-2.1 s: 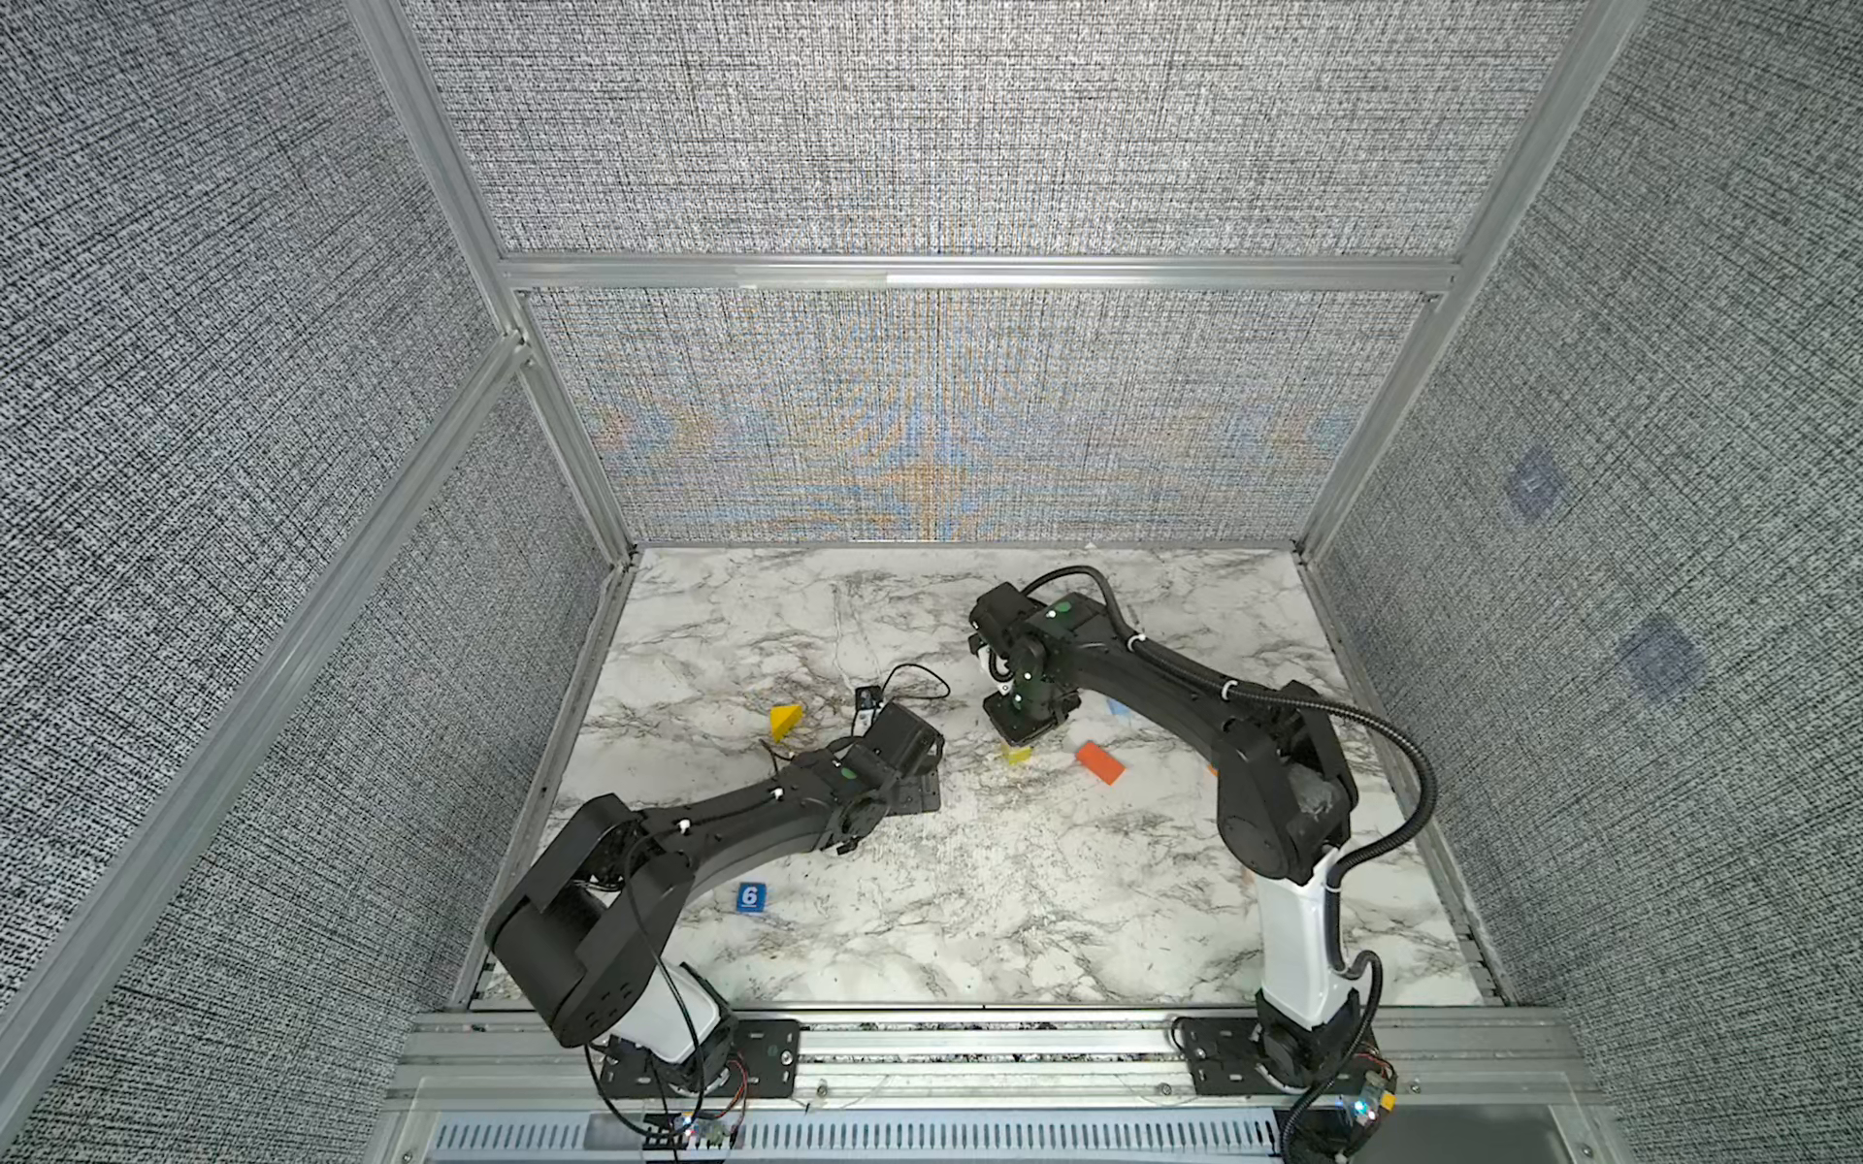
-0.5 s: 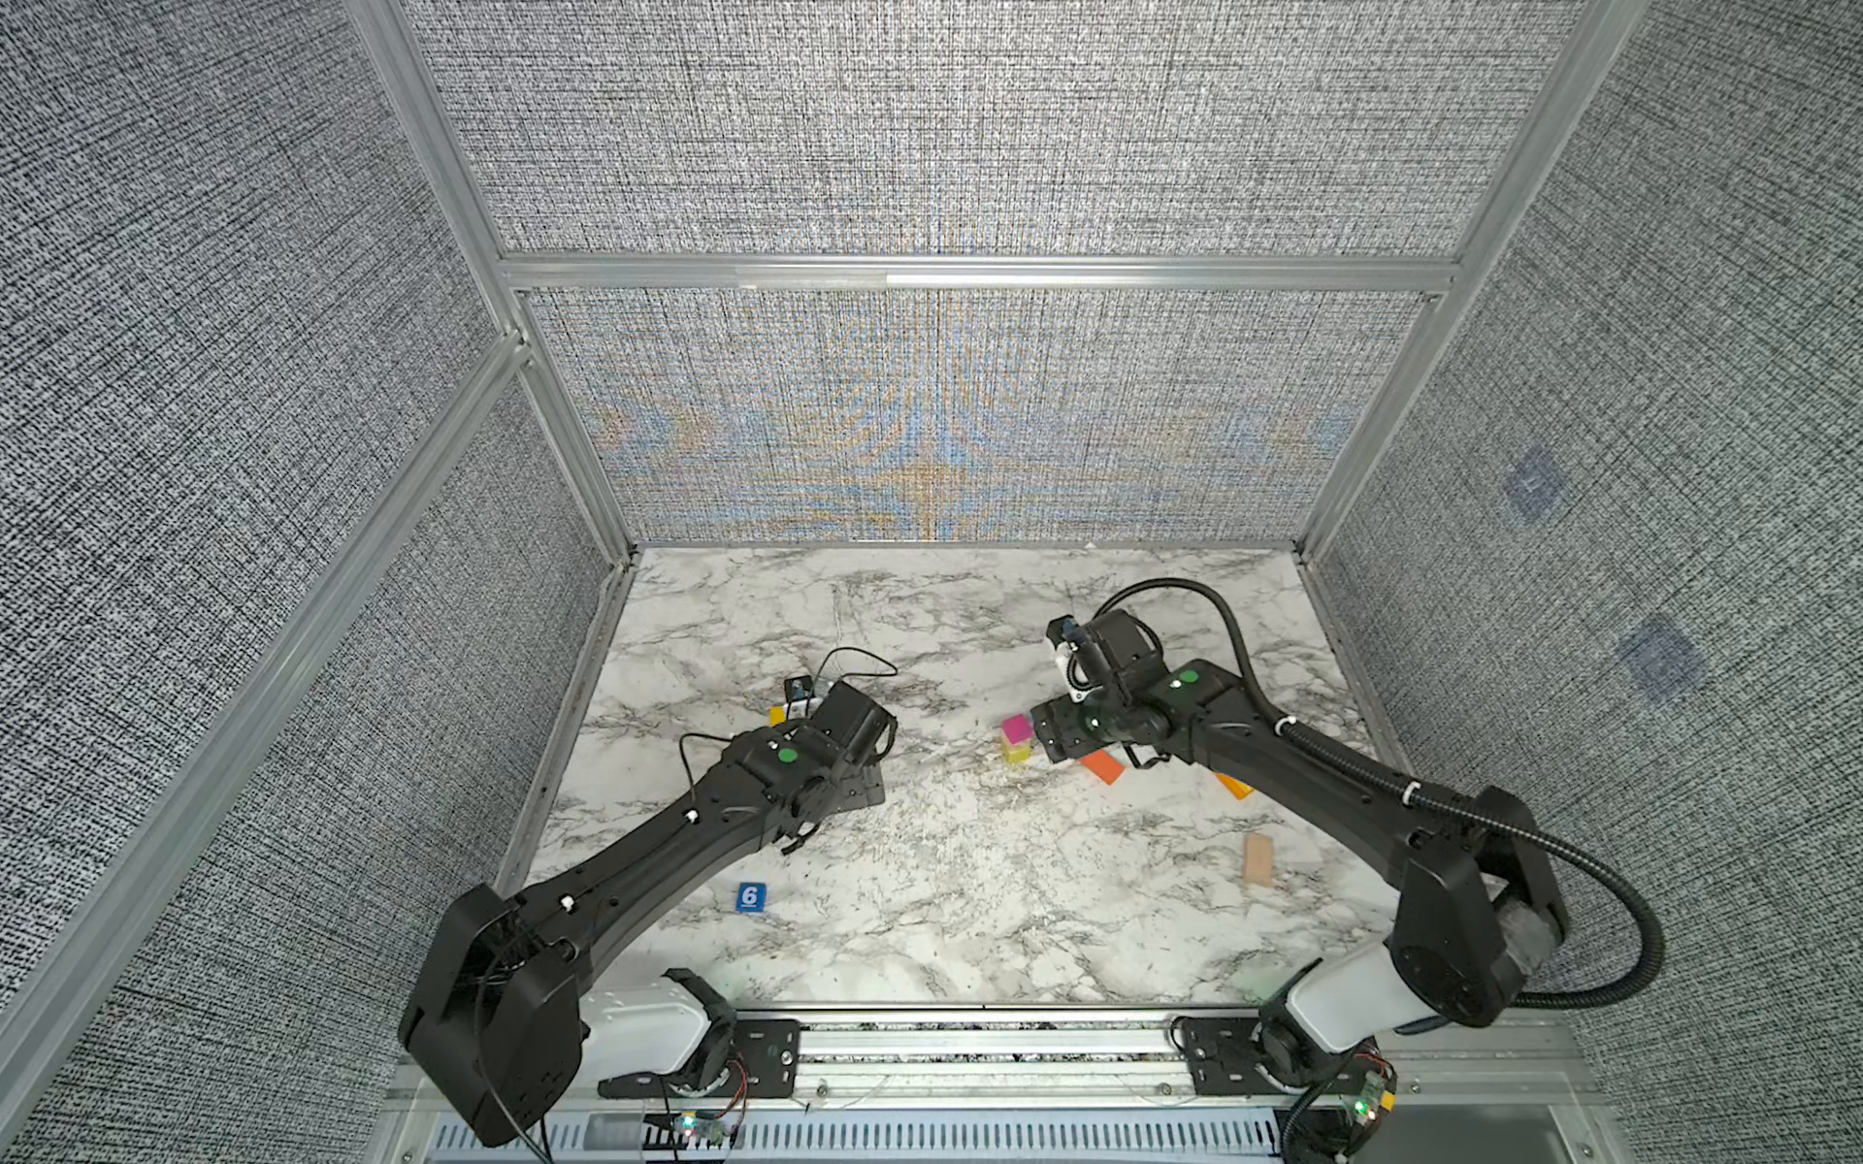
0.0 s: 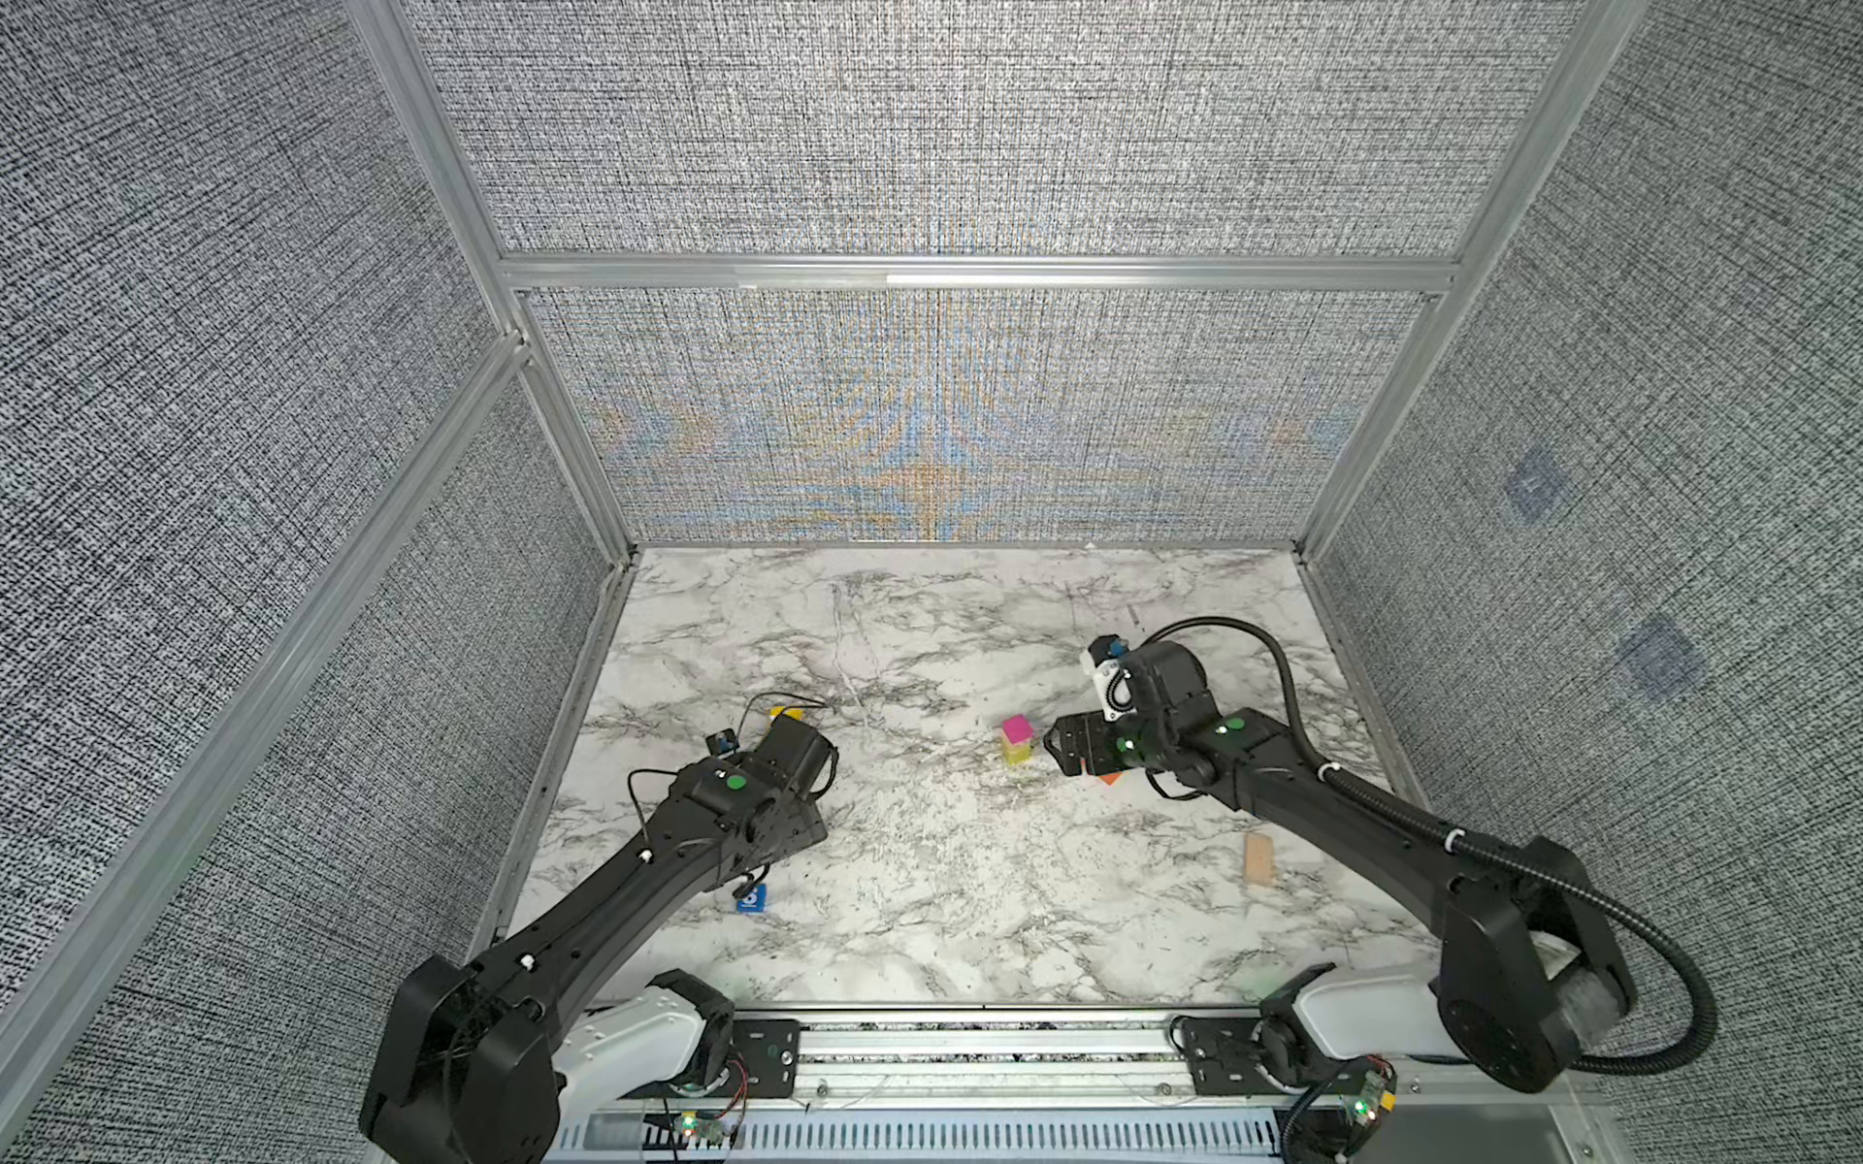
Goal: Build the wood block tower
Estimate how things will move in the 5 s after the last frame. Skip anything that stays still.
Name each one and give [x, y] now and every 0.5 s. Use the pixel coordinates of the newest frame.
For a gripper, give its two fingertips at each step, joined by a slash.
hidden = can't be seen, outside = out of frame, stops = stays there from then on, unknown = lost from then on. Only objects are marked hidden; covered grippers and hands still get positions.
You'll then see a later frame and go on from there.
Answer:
robot's left gripper: [721, 858]/[795, 825] [713, 899]/[772, 863] [717, 916]/[768, 872] [719, 916]/[760, 871] [729, 917]/[767, 875] [735, 908]/[770, 871] [747, 885]/[778, 855] [745, 897]/[776, 867] [749, 895]/[776, 870] [752, 896]/[782, 870] [765, 891]/[783, 875]

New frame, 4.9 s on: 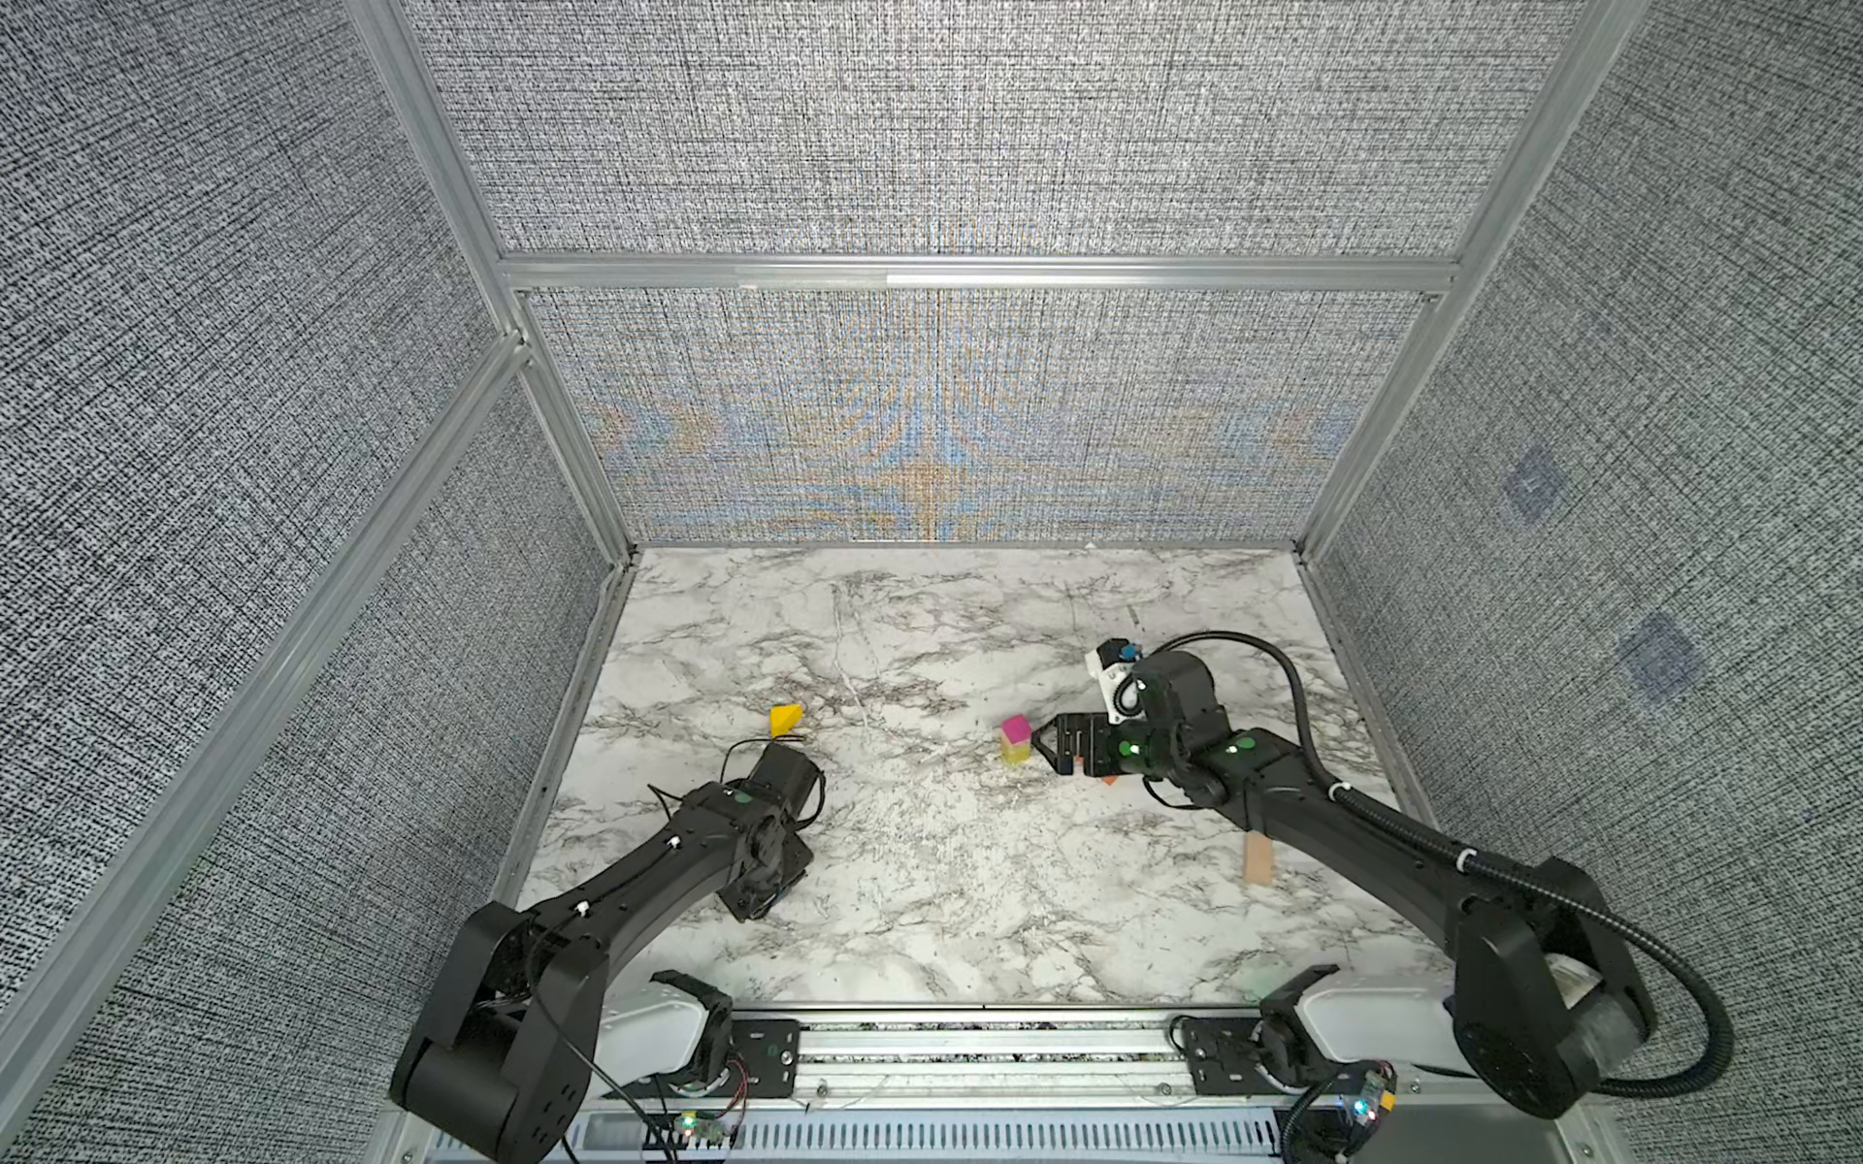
blue number cube: hidden hidden hidden [876, 722] [931, 692] [978, 687] [991, 696] [1005, 705] [1016, 709] stops
robot's left gripper: [762, 895]/[780, 879] [774, 843]/[794, 830] [801, 758]/[826, 749] [860, 719]/[886, 715] [918, 683]/[944, 680] [965, 681]/[989, 680] [996, 690]/[1020, 688] [998, 712]/[1022, 708] stops
robot's right gripper: [1033, 738]/[1090, 735] [1036, 734]/[1093, 733] [1053, 730]/[1113, 731] [1075, 719]/[1136, 727] [1083, 714]/[1145, 725] stops

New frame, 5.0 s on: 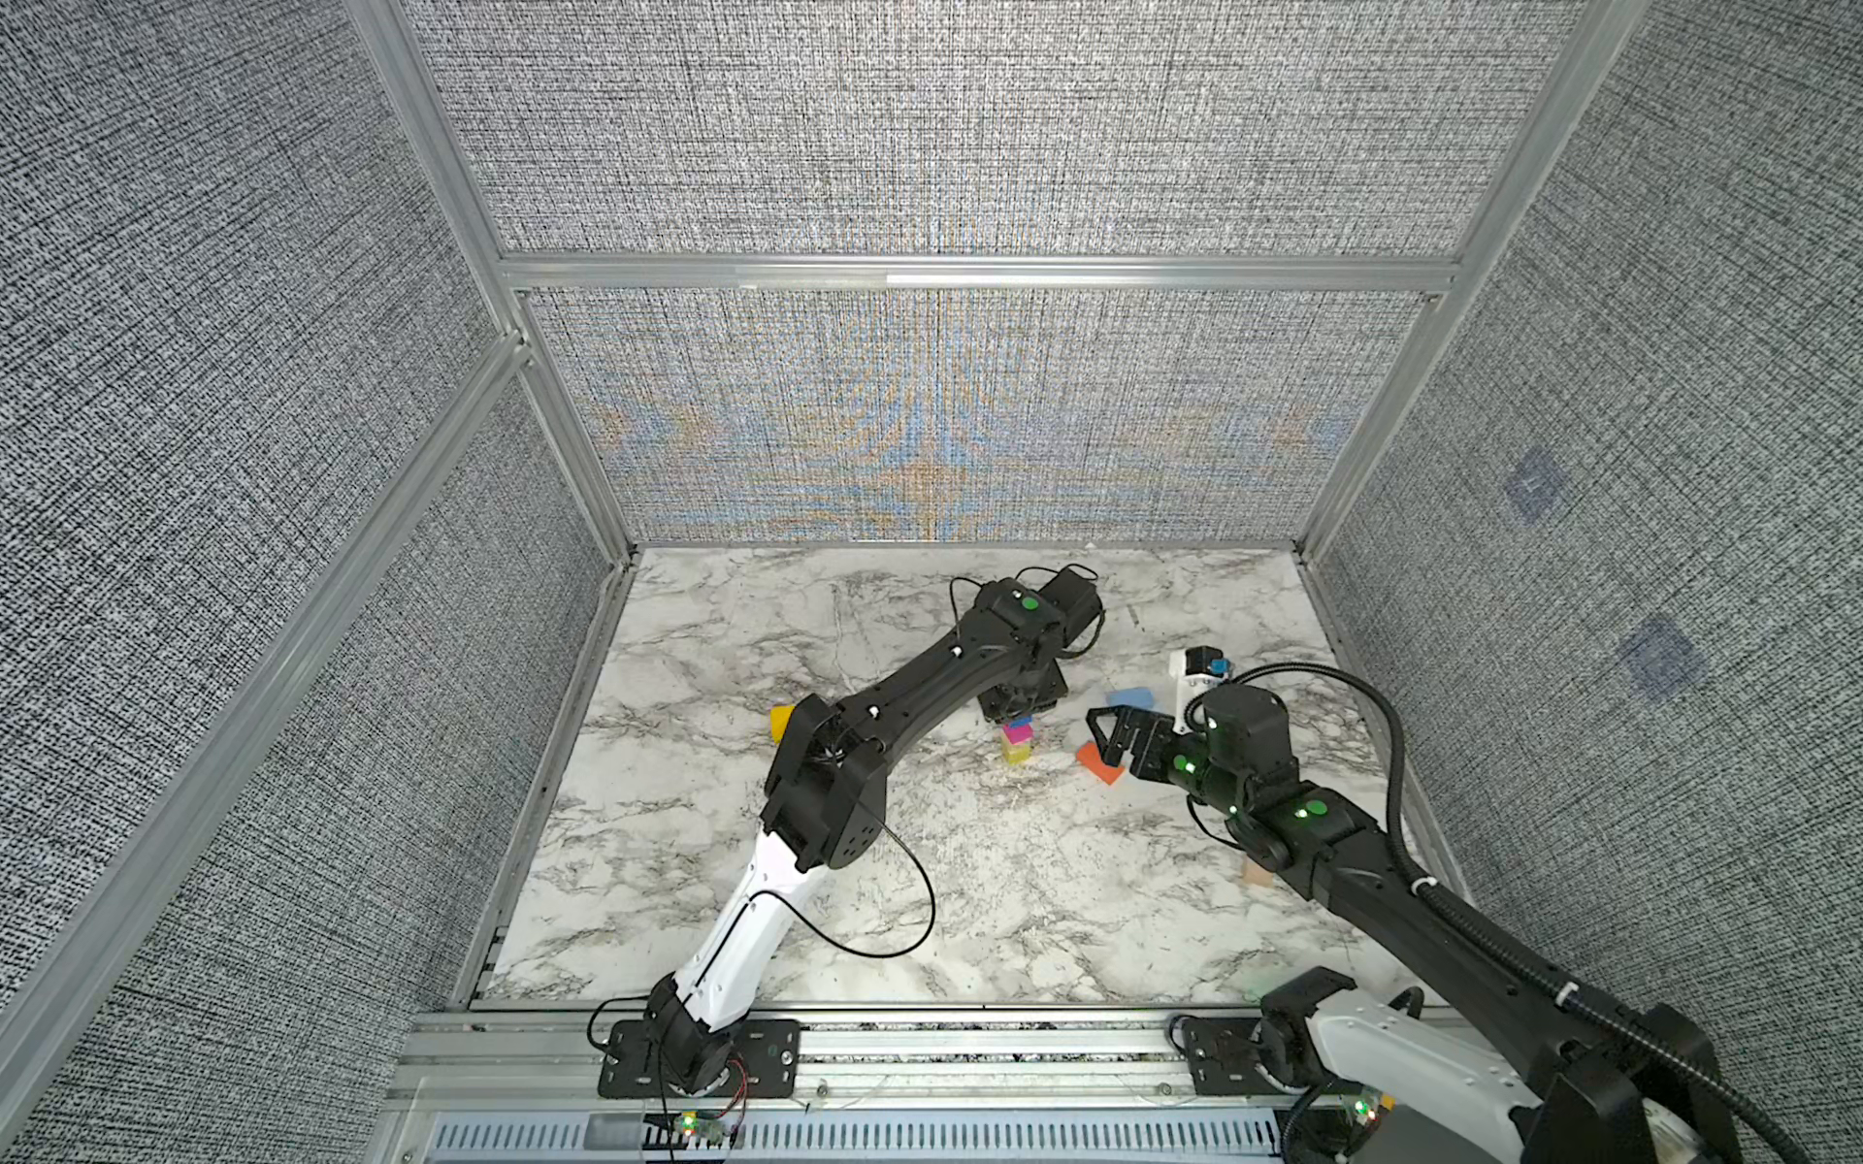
robot's left gripper: [1005, 712]/[1027, 705] [1006, 717]/[1028, 710] [1008, 717]/[1031, 709] [1005, 720]/[1029, 713] [1006, 718]/[1034, 709] [994, 703]/[1031, 692] [924, 678]/[1003, 664] [852, 695]/[933, 687] [834, 739]/[907, 727] stops
robot's right gripper: [1090, 714]/[1149, 727] [1089, 715]/[1149, 728] [1089, 715]/[1149, 728] [1089, 715]/[1149, 728] [1090, 715]/[1149, 727] [1090, 714]/[1150, 726] [1093, 700]/[1157, 709] [1096, 689]/[1164, 696] [1079, 670]/[1144, 656] [1079, 703]/[1138, 684] [1103, 708]/[1159, 691]

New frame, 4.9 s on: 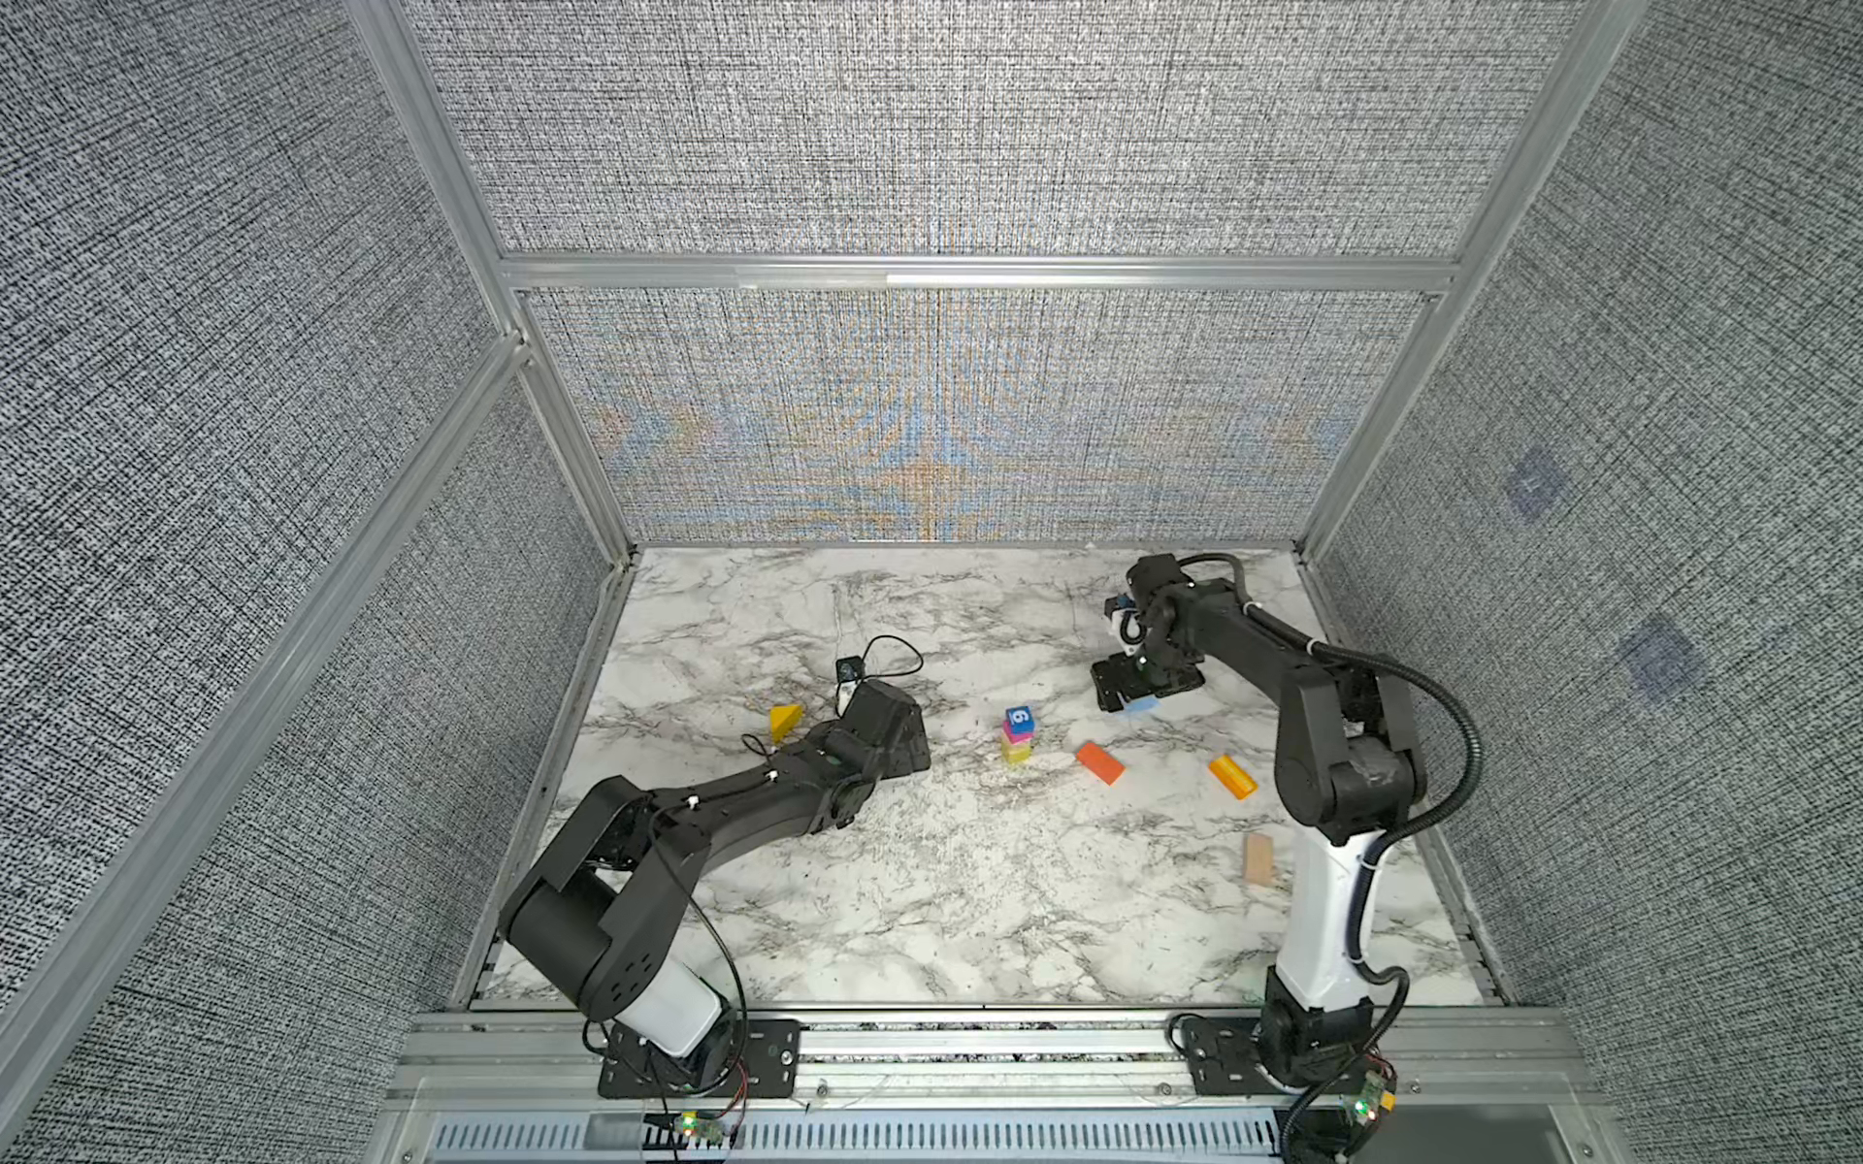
light blue rectangular block: [1129, 701] [1129, 701] [1133, 700] [1141, 688] [1116, 682] hidden [1030, 704] stops
robot's right gripper: [1101, 706]/[1158, 690] [1103, 711]/[1156, 695] [1112, 706]/[1146, 696] [1120, 691]/[1159, 684] [1094, 682]/[1136, 674] [1043, 690]/[1084, 679] [1015, 705]/[1054, 692] [1001, 715]/[1038, 700] [1000, 718]/[1037, 702] [996, 722]/[1039, 702] [993, 716]/[1047, 690]

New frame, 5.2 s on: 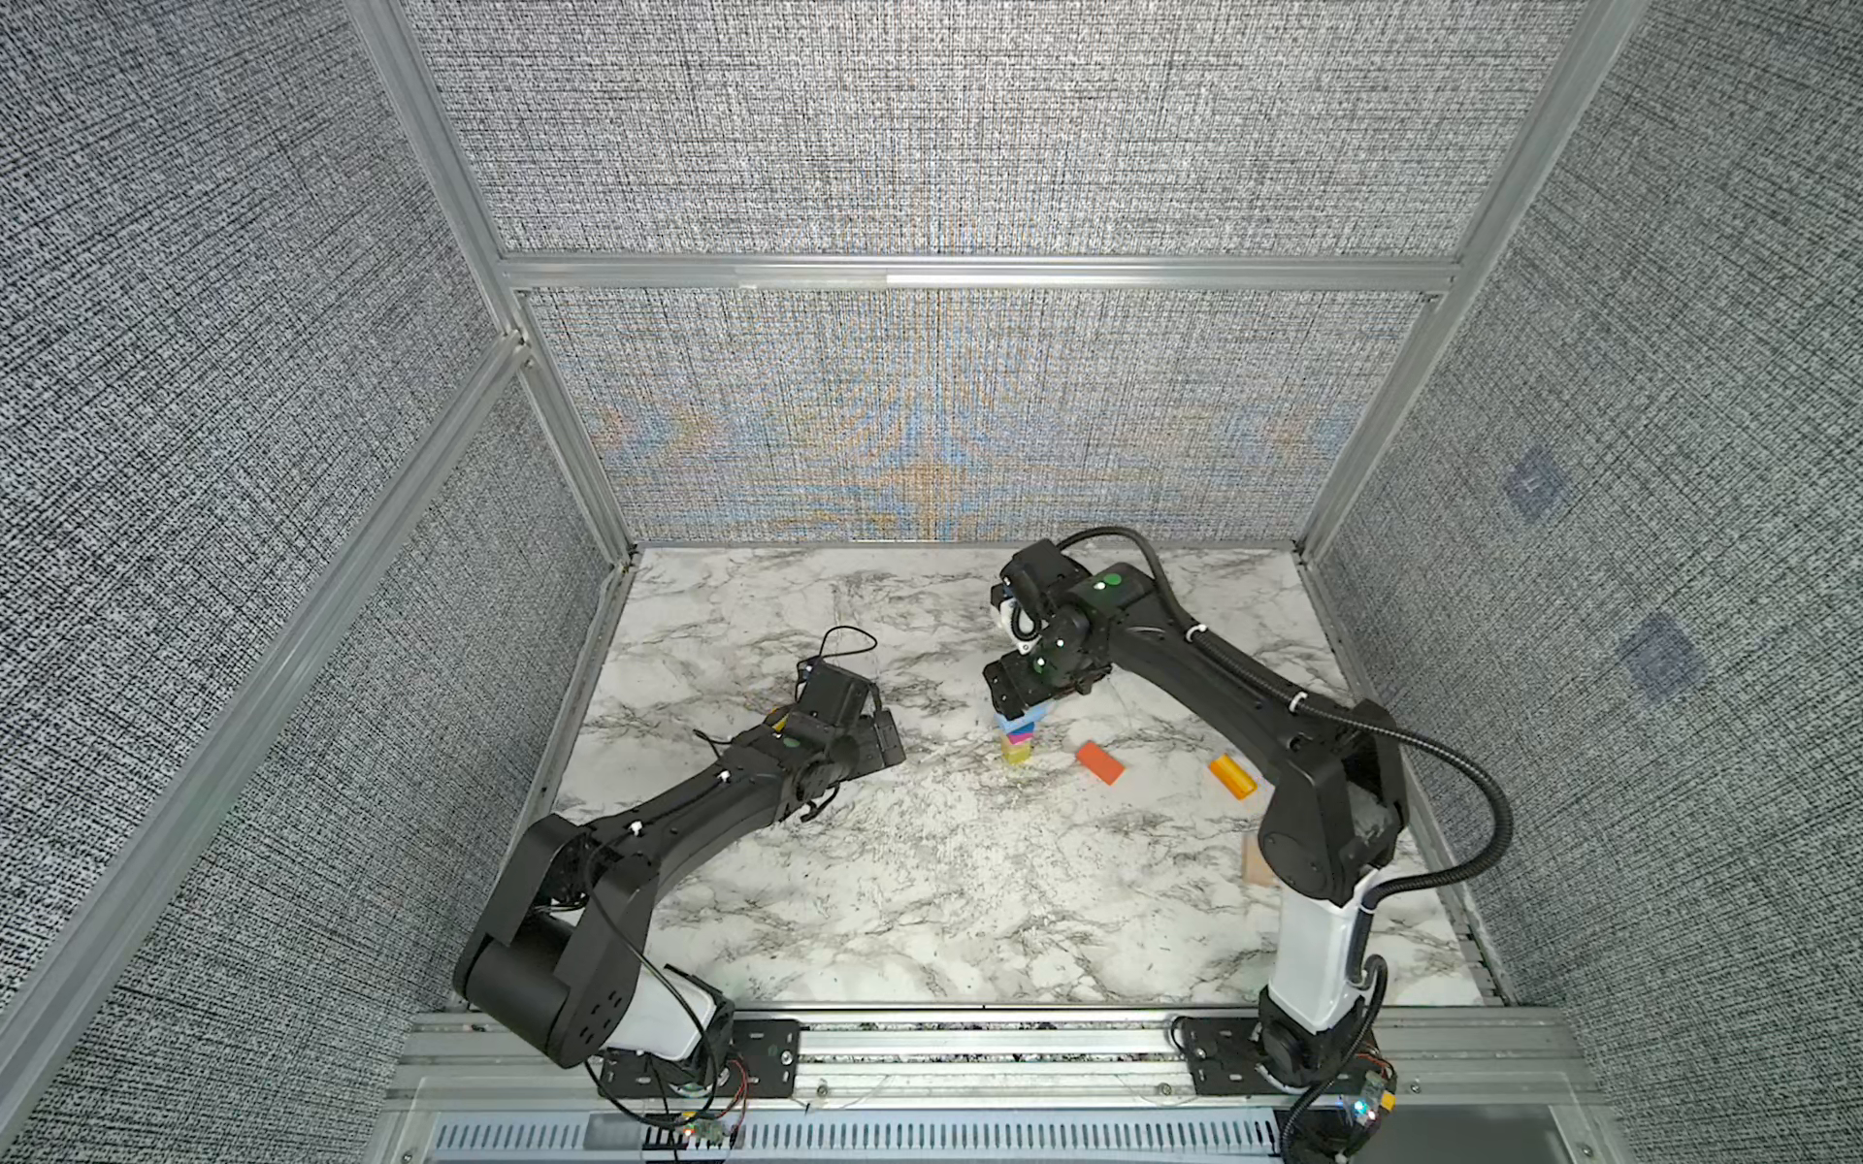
robot's left gripper: [824, 758]/[891, 736] [836, 763]/[902, 742] [852, 775]/[918, 756] [867, 773]/[931, 757] stops
robot's right gripper: [1001, 705]/[1057, 680] [1129, 694]/[1197, 701] [1207, 755]/[1274, 785] [1211, 774]/[1273, 809] [1208, 763]/[1267, 797] [1210, 765]/[1264, 797] [1206, 760]/[1258, 792] [1208, 755]/[1257, 784] [1200, 760]/[1247, 786] stops

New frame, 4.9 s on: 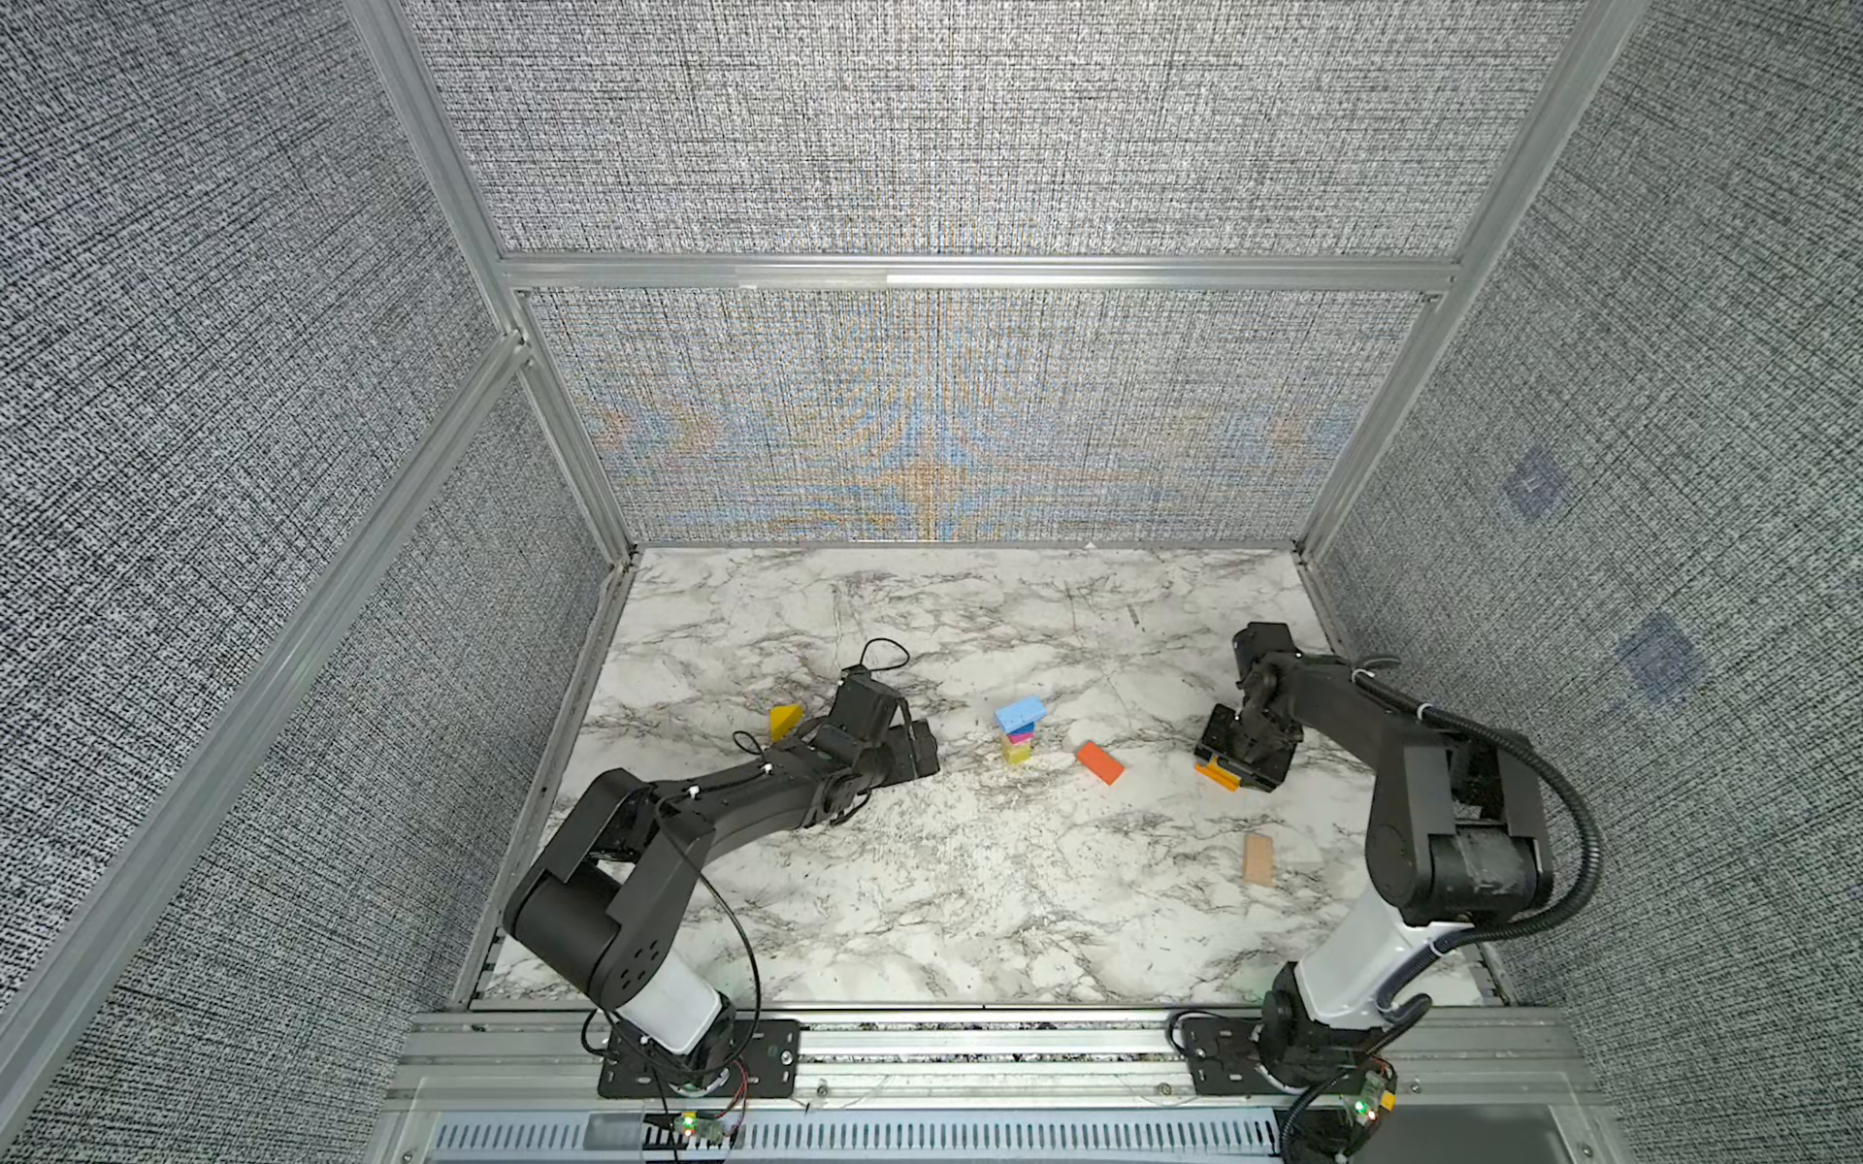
orange cylinder block: [1217, 771] [1217, 771] [1217, 771] [1217, 771] [1219, 772] [1222, 774] [1220, 772] [1206, 746] [1161, 707] hidden [1054, 704]
robot's left gripper: [870, 761]/[933, 745] [869, 762]/[932, 746] [869, 762]/[932, 746] [869, 763]/[932, 747] [869, 764]/[932, 748] [869, 764]/[932, 748] [869, 765]/[932, 749] [866, 760]/[930, 744] [853, 774]/[918, 756] [842, 775]/[910, 757] [838, 781]/[906, 763]
robot's right gripper: [1204, 763]/[1243, 782] [1191, 762]/[1244, 787] [1189, 762]/[1246, 790] [1195, 759]/[1249, 789] [1199, 767]/[1243, 791] [1196, 767]/[1244, 791] [1202, 770]/[1238, 787] [1188, 741]/[1228, 756] [1135, 708]/[1175, 713] [1085, 701]/[1125, 695] [1043, 714]/[1077, 696]

